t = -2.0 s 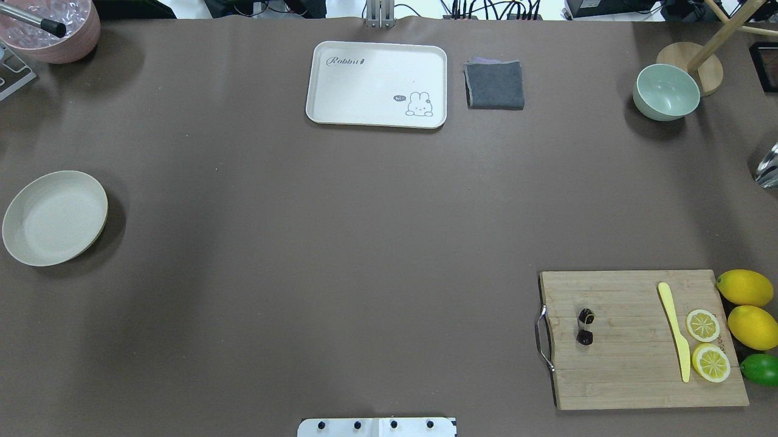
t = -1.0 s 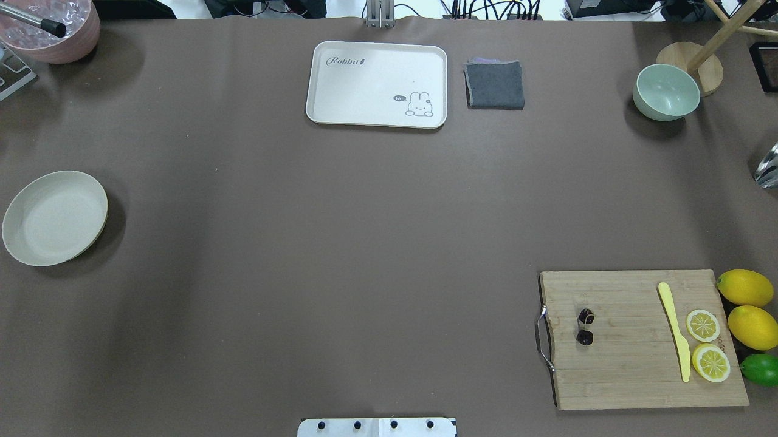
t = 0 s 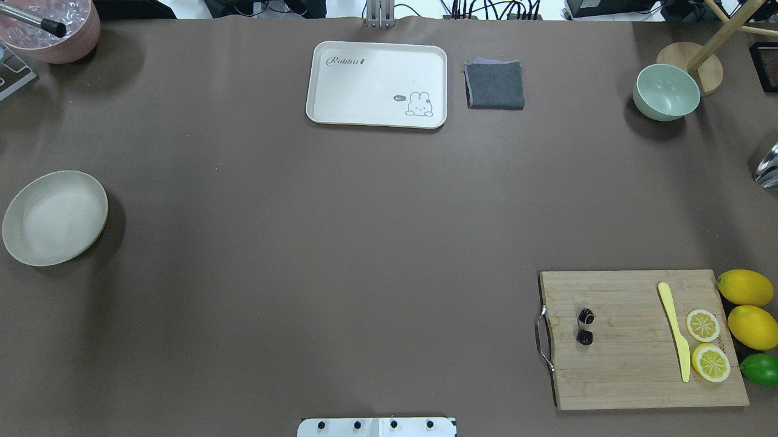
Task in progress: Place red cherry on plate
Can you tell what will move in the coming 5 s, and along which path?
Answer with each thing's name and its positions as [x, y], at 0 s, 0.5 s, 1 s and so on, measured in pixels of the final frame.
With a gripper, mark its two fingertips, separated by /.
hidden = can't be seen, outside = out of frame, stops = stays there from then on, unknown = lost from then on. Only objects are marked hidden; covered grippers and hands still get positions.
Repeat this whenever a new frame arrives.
round cream plate: [55, 218] [55, 218] [55, 218] [55, 218] [55, 218] [53, 220] [43, 236] [59, 241] [109, 210] [160, 180] [216, 163]
robot's left gripper: outside outside/[19, 181] [2, 193]/[30, 201] outside/[24, 213] outside/[21, 223] [4, 216]/[25, 225] [21, 224]/[27, 226] [28, 227]/[31, 228] [20, 201]/[22, 201] [40, 155]/[42, 154] [190, 161]/[192, 161]

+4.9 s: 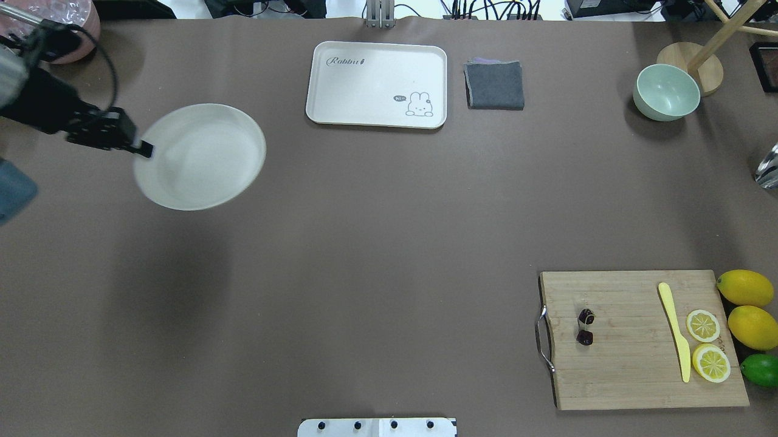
round cream plate: [199, 157] [271, 185] [335, 217] [371, 241] stops
robot's left gripper: [149, 152]/[151, 152] [257, 183]/[259, 183] [301, 223]/[303, 223] [328, 238]/[331, 238] [327, 235]/[333, 235] [303, 218]/[335, 216] [203, 169]/[239, 165] [82, 157]/[115, 156] outside outside outside
robot's right gripper: outside outside outside outside outside outside outside outside outside outside [685, 204]/[745, 211]

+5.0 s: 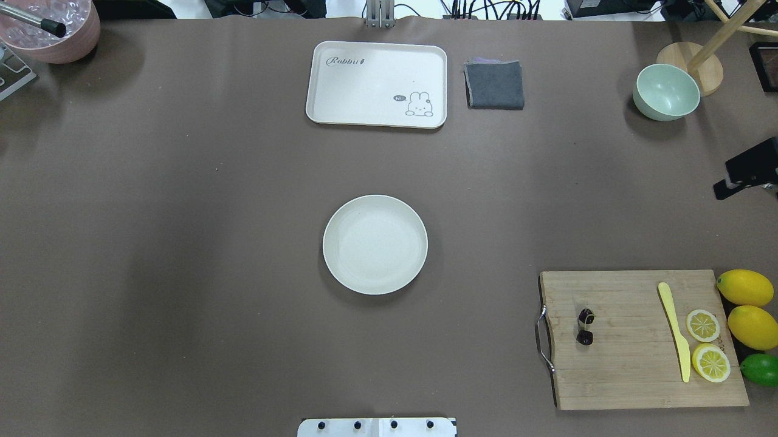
pair of dark red cherries: [585, 327] [585, 327] [585, 327] [585, 327] [585, 327] [585, 327] [588, 328] [598, 311] [638, 249] [656, 200] hidden
robot's right gripper: [680, 206]/[739, 213] [616, 249]/[674, 252] [589, 286]/[642, 285] [576, 300]/[622, 301] [570, 309]/[613, 310] [570, 313]/[607, 314] [583, 314]/[594, 314] [592, 299]/[604, 299] [640, 219]/[652, 220] [602, 115]/[615, 115] [442, 115]/[453, 113]

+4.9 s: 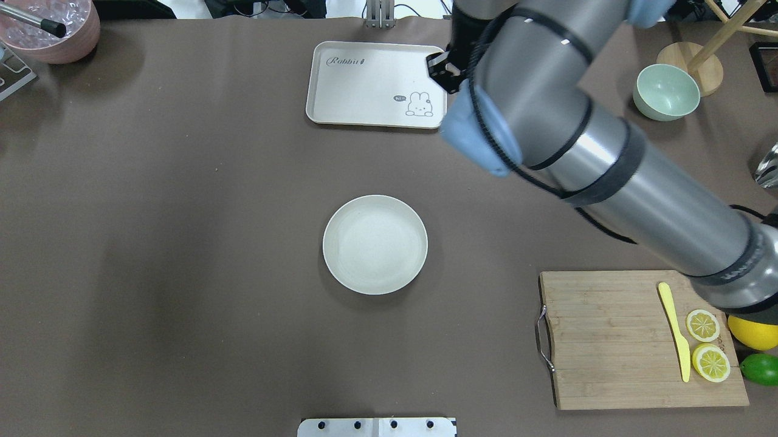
pair of dark red cherries: hidden hidden hidden [374, 263] [378, 255] [380, 248] stops
robot's right gripper: [474, 103]/[486, 101] [385, 178]/[395, 177] [370, 243]/[380, 242] [374, 256]/[383, 255] [377, 242]/[386, 240] [370, 236]/[399, 233] [366, 214]/[416, 210] [505, 161]/[560, 155] [685, 138]/[742, 124] outside outside

